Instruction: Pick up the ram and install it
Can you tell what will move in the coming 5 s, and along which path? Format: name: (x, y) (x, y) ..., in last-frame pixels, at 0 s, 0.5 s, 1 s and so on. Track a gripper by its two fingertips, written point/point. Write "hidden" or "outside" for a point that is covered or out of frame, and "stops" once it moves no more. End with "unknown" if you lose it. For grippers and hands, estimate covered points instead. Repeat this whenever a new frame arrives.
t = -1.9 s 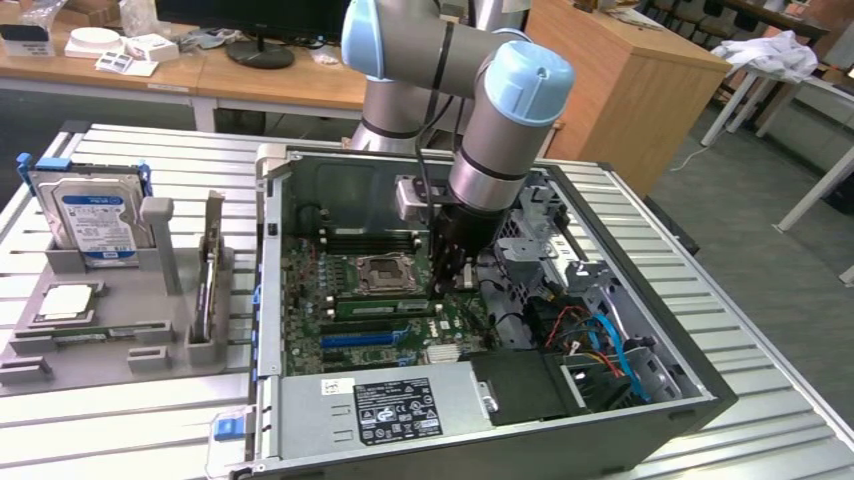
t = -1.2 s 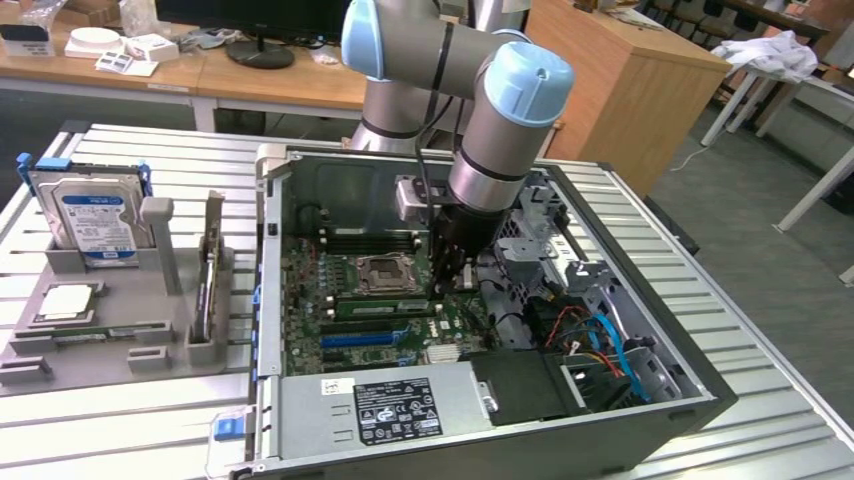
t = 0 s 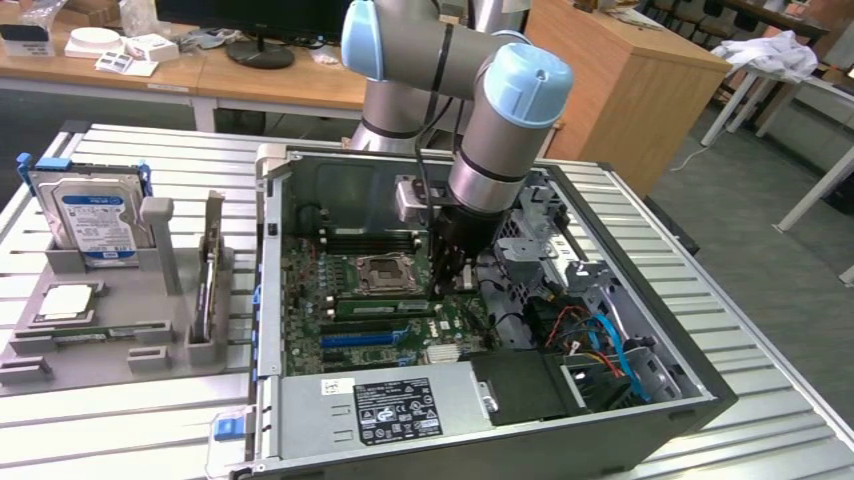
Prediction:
black robot gripper: (436, 300)/(436, 295) (437, 297)/(437, 291) (437, 294)/(437, 288) (436, 291)/(436, 286) (435, 288)/(435, 283) (435, 285)/(435, 280) (434, 283)/(434, 277) (417, 284)/(417, 278) (401, 284)/(401, 279) (386, 284)/(387, 279) (378, 284)/(379, 279)

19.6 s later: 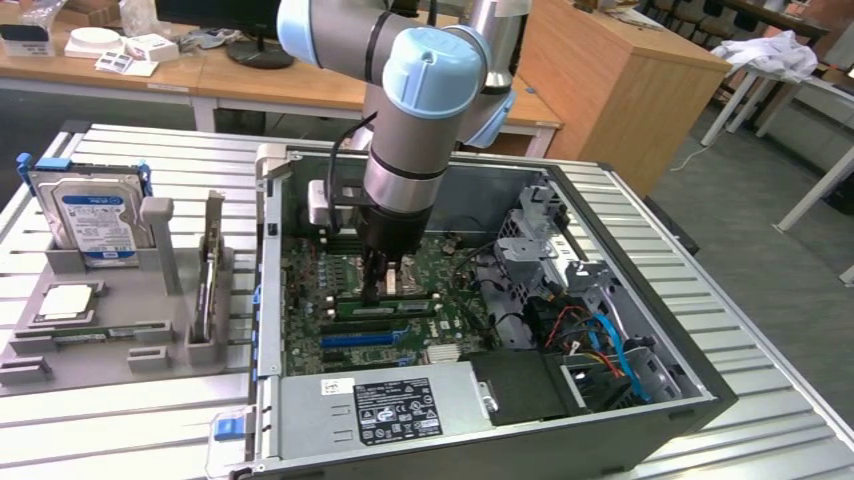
black robot gripper: (370, 304)/(371, 299) (370, 304)/(371, 299) (370, 304)/(371, 299) (370, 304)/(371, 299) (370, 304)/(371, 299) (370, 303)/(371, 298) (370, 300)/(372, 295) (371, 296)/(373, 290) (373, 287)/(374, 282) (375, 278)/(376, 273) (378, 268)/(379, 263)

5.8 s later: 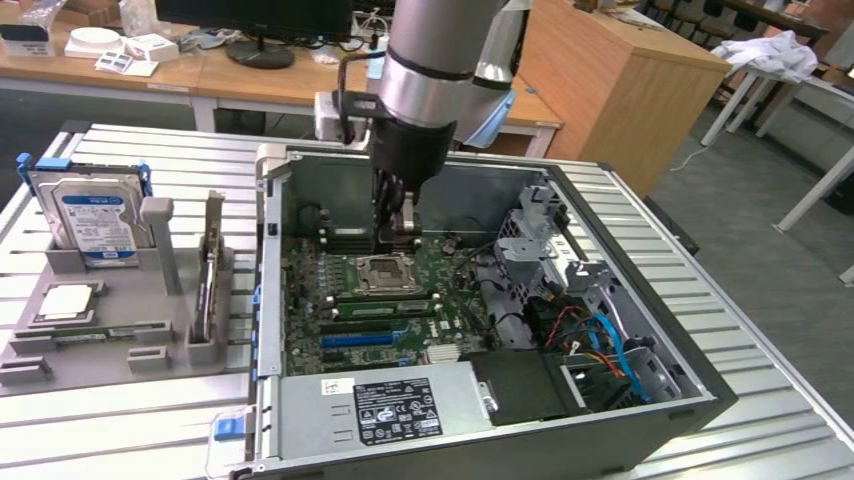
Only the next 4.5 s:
black robot gripper: (382, 252)/(383, 247) (384, 245)/(385, 239) (386, 238)/(387, 232) (388, 232)/(389, 226) (388, 231)/(390, 225) (392, 231)/(394, 225) (398, 231)/(399, 225) (405, 231)/(406, 225) (413, 231)/(413, 225) (420, 231)/(420, 225)

